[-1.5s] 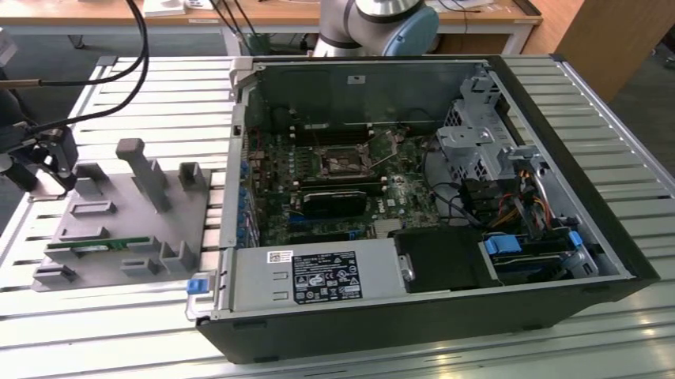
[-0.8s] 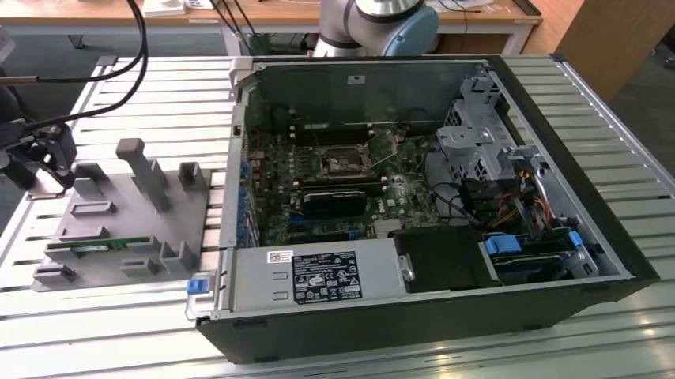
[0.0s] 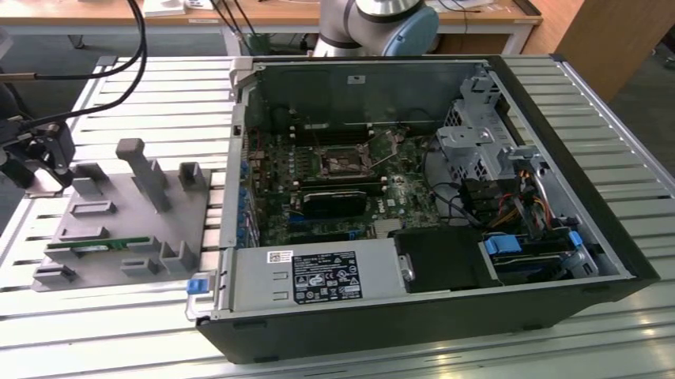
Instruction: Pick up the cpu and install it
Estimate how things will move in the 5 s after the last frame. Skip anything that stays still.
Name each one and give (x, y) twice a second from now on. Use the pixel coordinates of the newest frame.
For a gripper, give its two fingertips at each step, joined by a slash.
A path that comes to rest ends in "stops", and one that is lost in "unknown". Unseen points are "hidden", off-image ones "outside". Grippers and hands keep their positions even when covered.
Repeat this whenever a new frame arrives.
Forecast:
square silver CPU chip: (43, 183) (42, 182) (42, 181) (41, 180) (40, 179) (40, 178) (39, 177) (39, 176) (38, 174) stops
gripper: (69, 189)/(34, 190) (68, 188)/(33, 189) (67, 187)/(32, 188) (66, 186)/(31, 187) (66, 185)/(30, 186) (65, 184)/(29, 185) (65, 184)/(29, 184) (65, 183)/(29, 183) (65, 181)/(29, 181) stops

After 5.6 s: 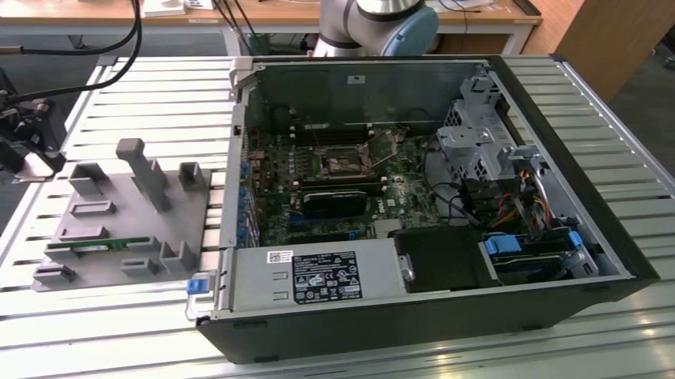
square silver CPU chip: (34, 167) (33, 166) (32, 165) (31, 163) (29, 160) (27, 157) (23, 151) (19, 145) (16, 140) (12, 134) (8, 129)
gripper: (61, 174)/(24, 175) (60, 172)/(23, 173) (60, 172)/(23, 172) (59, 171)/(22, 171) (58, 168)/(21, 169) (56, 164)/(18, 165) (52, 158)/(15, 158) (49, 153)/(11, 153) (46, 147)/(7, 148) (43, 143)/(3, 143) (40, 138)/outside

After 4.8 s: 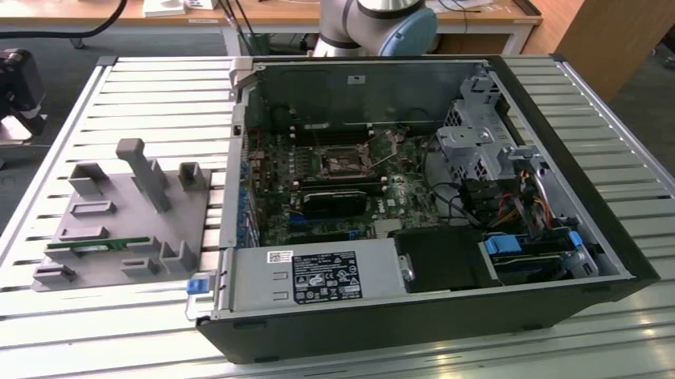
square silver CPU chip: (10, 131) (7, 127) (6, 124) (9, 124) (12, 123) (14, 122) (14, 119) (14, 115) (18, 113) (24, 112) (28, 109)
gripper: (41, 140)/(1, 140) (37, 134)/outside (37, 132)/outside (40, 132)/outside (43, 132)/(3, 132) (46, 131)/(6, 131) (45, 129)/(5, 129) (43, 123)/(2, 123) (45, 121)/(5, 121) (56, 121)/(15, 121) (59, 118)/(19, 118)

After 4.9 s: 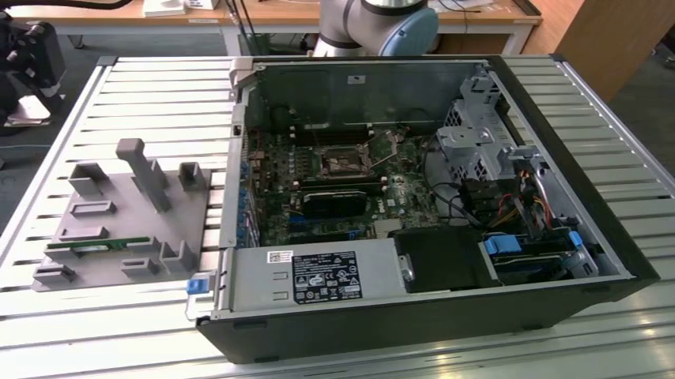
square silver CPU chip: (28, 111) (26, 104) (29, 101) (36, 100) (47, 99) (58, 99) (68, 98) (79, 98) (91, 97) (104, 97) (116, 97)
gripper: (59, 119)/(19, 119) (57, 113)/(17, 113) (58, 109)/(17, 109) (66, 108)/(25, 108) (78, 108)/(37, 107) (88, 107)/(48, 107) (97, 107)/(56, 107) (106, 106)/(66, 106) (118, 106)/(79, 106) (130, 105)/(91, 105) (142, 105)/(103, 105)

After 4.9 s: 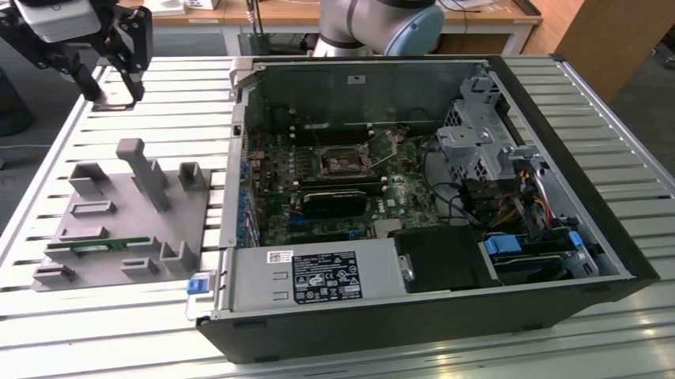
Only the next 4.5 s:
square silver CPU chip: (114, 97) (125, 97) (136, 96) (148, 96) (155, 95) (165, 95) (174, 94) (184, 94) (190, 94) (194, 94)
gripper: (140, 105)/(101, 105) (150, 105)/(111, 104) (162, 104)/(124, 104) (172, 104)/(134, 103) (180, 103)/(142, 103) (190, 103)/(152, 103) (199, 102)/(161, 102) (206, 102)/(169, 102) (213, 102)/(176, 102) (221, 102)/(184, 102)

